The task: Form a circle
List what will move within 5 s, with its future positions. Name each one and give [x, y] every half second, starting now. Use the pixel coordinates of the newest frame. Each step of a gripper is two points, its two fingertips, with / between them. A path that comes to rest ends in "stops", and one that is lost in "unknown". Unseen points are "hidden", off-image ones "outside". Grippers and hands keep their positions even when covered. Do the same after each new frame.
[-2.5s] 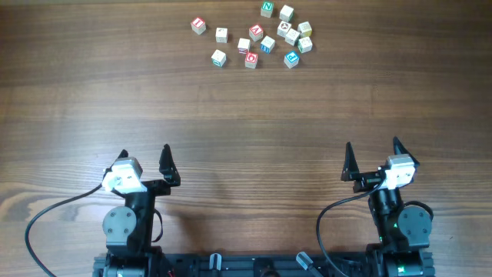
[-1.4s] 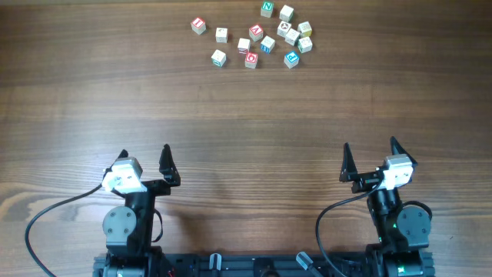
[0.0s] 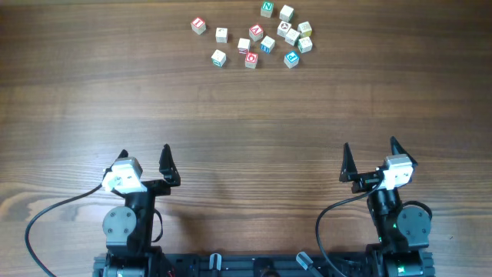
robot's left gripper: [127, 151]/[166, 146] [127, 151]/[166, 146] [130, 150]/[169, 147] [145, 150]/[182, 151] [146, 150]/[183, 152] [155, 154]/[191, 158] [157, 156]/[192, 159] [168, 154]/[201, 158] [180, 162]/[211, 167] [160, 122]/[195, 116] [164, 85]/[205, 83]

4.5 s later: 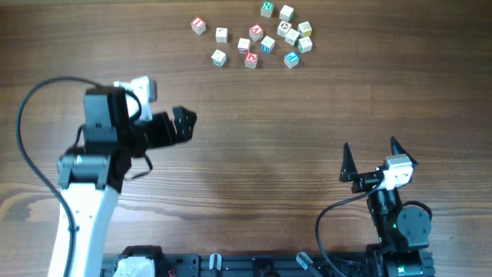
white block with teal sides: [218, 58] [218, 58] [218, 58] [218, 58] hidden hidden [248, 103] hidden hidden hidden [250, 106]
robot's left gripper: [160, 122]/[195, 116] [164, 85]/[205, 83] [180, 28]/[216, 26] [204, 45]/[229, 45] [218, 56]/[226, 56] [228, 71]/[237, 72] [250, 101]/[257, 104] [252, 101]/[260, 104] [248, 100]/[260, 105] [242, 63]/[275, 78] [224, 1]/[259, 8]

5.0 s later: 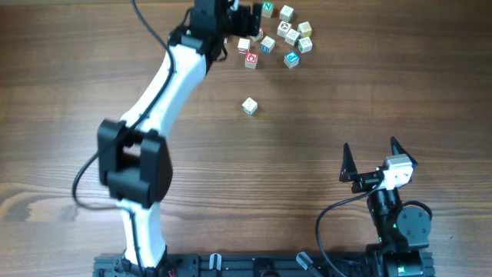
white block with red side: [244, 46] hidden hidden hidden hidden hidden [256, 153] hidden [257, 139] stops
robot's left gripper: [224, 1]/[259, 8] [232, 35]/[256, 38] [236, 39]/[256, 41] [240, 45]/[251, 46] [238, 39]/[247, 40] [238, 91]/[246, 93] [255, 151]/[262, 153] [251, 142]/[265, 145] [230, 140]/[266, 150] [215, 126]/[256, 139] [186, 104]/[233, 111]

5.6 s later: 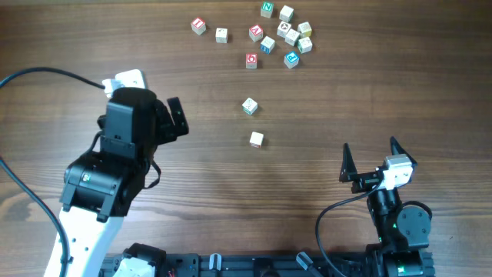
robot's left gripper: [128, 113]/[174, 102] [148, 109]/[184, 93] [155, 109]/[190, 94] stops
robot's right gripper: [347, 144]/[389, 138] [360, 136]/[357, 144] [337, 109]/[356, 131] [333, 47]/[362, 71] [306, 25]/[338, 41] [254, 34]/[284, 42] [251, 37]/[276, 44] [261, 45]/[272, 49] [268, 47]/[278, 50] [285, 66]/[297, 65] [279, 104]/[290, 102]

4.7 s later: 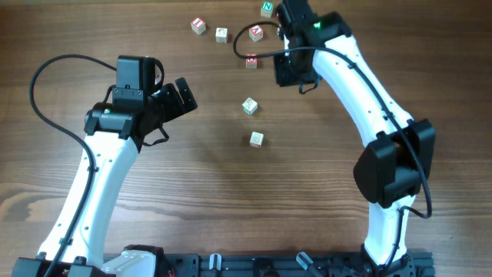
white block with blue side: hidden hidden [311, 92] [308, 95] [300, 102] [288, 107] [288, 107] [288, 107] [289, 107] [289, 107] [283, 111]
robot's right gripper: [283, 81]/[295, 79] [275, 105]/[293, 101] [309, 72]/[327, 84] [308, 89]/[315, 93] [292, 106]/[300, 105] [273, 100]/[305, 97] [290, 79]/[312, 109] [285, 90]/[299, 117] [289, 101]/[297, 118] [289, 101]/[295, 110] [286, 104]/[293, 112]

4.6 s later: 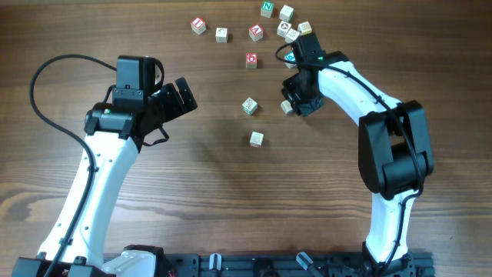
white block with blue side: [288, 107] [281, 111] [270, 108] [268, 109] [267, 109] stops
robot's right gripper: [288, 100]/[295, 109] [283, 105]/[291, 113] [268, 99]/[276, 107] [268, 99]/[275, 108] [269, 102]/[276, 111] [267, 101]/[273, 111] [266, 96]/[273, 107] [267, 99]/[273, 108] stops

